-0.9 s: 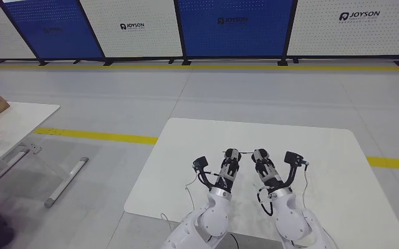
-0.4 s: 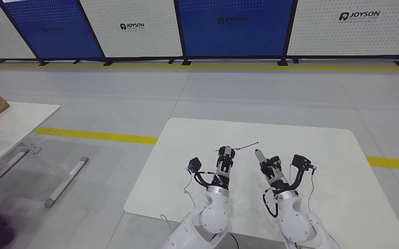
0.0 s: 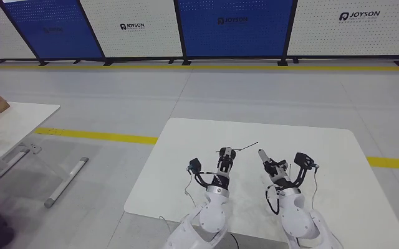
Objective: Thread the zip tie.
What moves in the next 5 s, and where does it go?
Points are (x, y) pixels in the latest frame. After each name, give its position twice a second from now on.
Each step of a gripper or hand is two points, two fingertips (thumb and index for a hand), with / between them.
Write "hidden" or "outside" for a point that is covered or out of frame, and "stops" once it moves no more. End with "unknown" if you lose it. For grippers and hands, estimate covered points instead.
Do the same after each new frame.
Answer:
black zip tie: (238, 148) (232, 144) (233, 144) (236, 146) (238, 147) (241, 148) (244, 151) (245, 152) (246, 153) (244, 152) (242, 152)
robot's left gripper: (229, 146)/(229, 146) (224, 143)/(224, 143) (225, 142)/(225, 142) (228, 143)/(228, 143) (229, 144)/(229, 144) (232, 145)/(232, 145) (235, 147)/(235, 147) stops
robot's right gripper: (259, 151)/(278, 162) (245, 158)/(269, 161) (242, 160)/(263, 159) (237, 160)/(262, 157) (241, 158)/(269, 155) (241, 156)/(252, 154) (241, 156)/(251, 154) (241, 155)/(249, 153) (242, 155)/(249, 153) (245, 155)/(246, 155) (243, 156)/(243, 156)

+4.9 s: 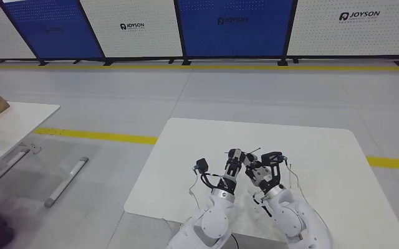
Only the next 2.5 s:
black zip tie: (243, 152) (239, 152) (235, 152) (230, 151) (225, 148) (221, 146)
robot's left gripper: (239, 148)/(239, 148) (236, 147)/(236, 146) (235, 147)/(235, 147) (223, 143)/(223, 143) (220, 142)/(220, 142) (217, 142)/(217, 142)
robot's right gripper: (243, 156)/(243, 156) (242, 158)/(242, 158) (242, 158)/(242, 158) (253, 151)/(266, 151) (285, 151)/(299, 155) (291, 150)/(302, 155)

